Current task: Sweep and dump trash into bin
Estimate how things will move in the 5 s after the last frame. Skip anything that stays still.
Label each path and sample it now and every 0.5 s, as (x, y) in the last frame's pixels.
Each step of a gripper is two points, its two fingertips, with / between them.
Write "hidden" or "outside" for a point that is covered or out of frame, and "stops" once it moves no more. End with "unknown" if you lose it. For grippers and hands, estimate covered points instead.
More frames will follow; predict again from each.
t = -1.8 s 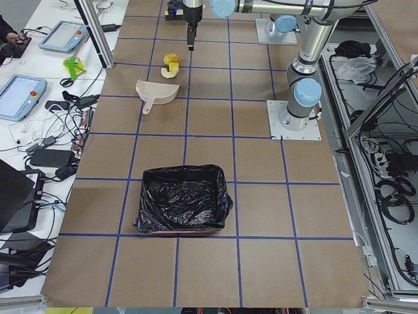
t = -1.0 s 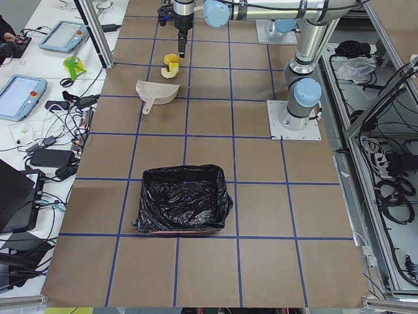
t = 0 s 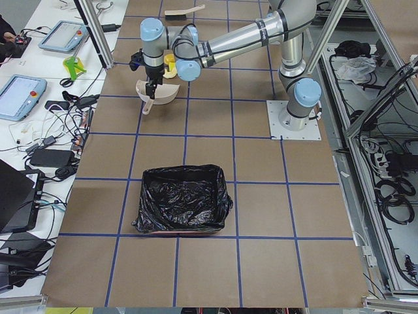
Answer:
hand brush with black bristles: (181, 13) (181, 13) (181, 13) (181, 13) (181, 13) (180, 17) (177, 22) (175, 28) (178, 35) (181, 42) (184, 48)
robot's left gripper: (151, 103)/(160, 90) (140, 106)/(157, 99) (139, 106)/(156, 102) (135, 104)/(153, 103) (138, 105)/(154, 104) (141, 107)/(157, 105) (144, 108)/(157, 106) (148, 109)/(154, 108) stops
robot's right gripper: outside (200, 5)/outside (200, 10)/(198, 3) (200, 13)/(198, 7) (199, 14)/(198, 10) (199, 12)/(199, 10) (196, 13)/(195, 11) (194, 28)/(195, 26) (199, 39)/(200, 36) (202, 45)/(203, 42) (206, 52)/(207, 49)

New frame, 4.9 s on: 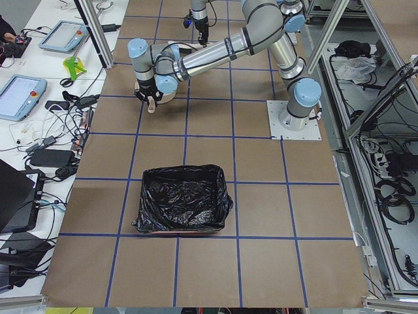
hand brush with black bristles: (184, 48) (182, 51) (179, 54) hidden hidden hidden (174, 76) (172, 68) (170, 59) hidden hidden
robot's right gripper: (205, 50)/(206, 48) (206, 56)/(208, 54) (201, 65)/(203, 63) (195, 72)/(197, 70) (192, 81)/(194, 79) (190, 87)/(193, 85) (193, 81)/(196, 79) (197, 74)/(199, 72) (193, 65)/(194, 62) (181, 60)/(182, 57) (170, 65)/(171, 62)

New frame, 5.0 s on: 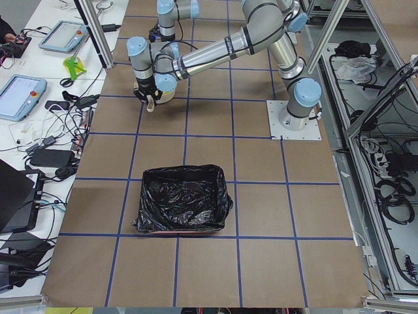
beige dustpan: (155, 91) (155, 91) (155, 91) (155, 91) (154, 90) (154, 90) (148, 96) (141, 104) (146, 117) (157, 139) (174, 169)
hand brush with black bristles: hidden hidden hidden hidden hidden (154, 40) (160, 24) (168, 5) (168, 6) (169, 8) (172, 11)
yellow sponge: hidden hidden hidden hidden hidden hidden hidden (151, 97) (155, 109) (164, 130) (178, 159)
pale curved bread piece: hidden hidden hidden hidden hidden hidden hidden (151, 103) (156, 116) (166, 139) (179, 169)
robot's left gripper: (149, 106)/(155, 105) (149, 106)/(155, 105) (149, 106)/(155, 105) (149, 105)/(155, 105) (149, 105)/(155, 105) (149, 104)/(155, 103) (148, 109)/(154, 108) (145, 124)/(152, 122) (150, 148)/(158, 147) (168, 188)/(177, 186) (175, 214)/(185, 214)
robot's right gripper: (170, 66)/(171, 63) (168, 71)/(169, 68) (174, 79)/(175, 76) (179, 86)/(180, 83) (175, 72)/(176, 70) (176, 46)/(177, 43) (187, 17)/(188, 15) (189, 6)/(189, 4) (187, 9)/(187, 7) (188, 13)/(188, 11) (191, 14)/(191, 12)

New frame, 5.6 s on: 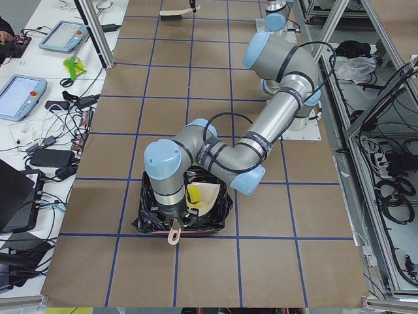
beige dustpan: (193, 204) (189, 205) (186, 206) (184, 206) (174, 182) (161, 150) (148, 118) (153, 107) (157, 96) stops
pale curved bread piece: (195, 204) (190, 196) (185, 188) (186, 191) stops
robot's left gripper: (173, 228)/(183, 229) (164, 227)/(174, 228) (153, 224)/(164, 226) (151, 220)/(161, 223) (150, 203)/(159, 205) (138, 157)/(147, 158) (134, 121)/(142, 121) (141, 113)/(147, 114) (146, 110)/(153, 110) (146, 109)/(155, 109) (142, 98)/(156, 97)
robot's right gripper: (194, 14)/(194, 12) (195, 14)/(195, 12) (195, 15)/(195, 10) (192, 8)/(192, 0) outside outside outside outside outside outside outside

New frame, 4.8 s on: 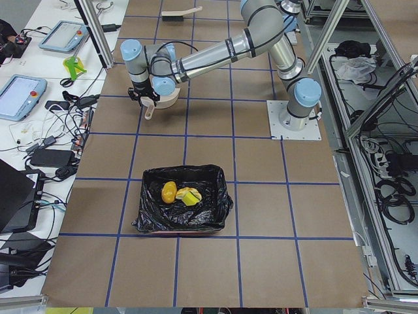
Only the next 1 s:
robot's left gripper: (142, 105)/(155, 105) (148, 85)/(162, 82) (164, 68)/(177, 59)

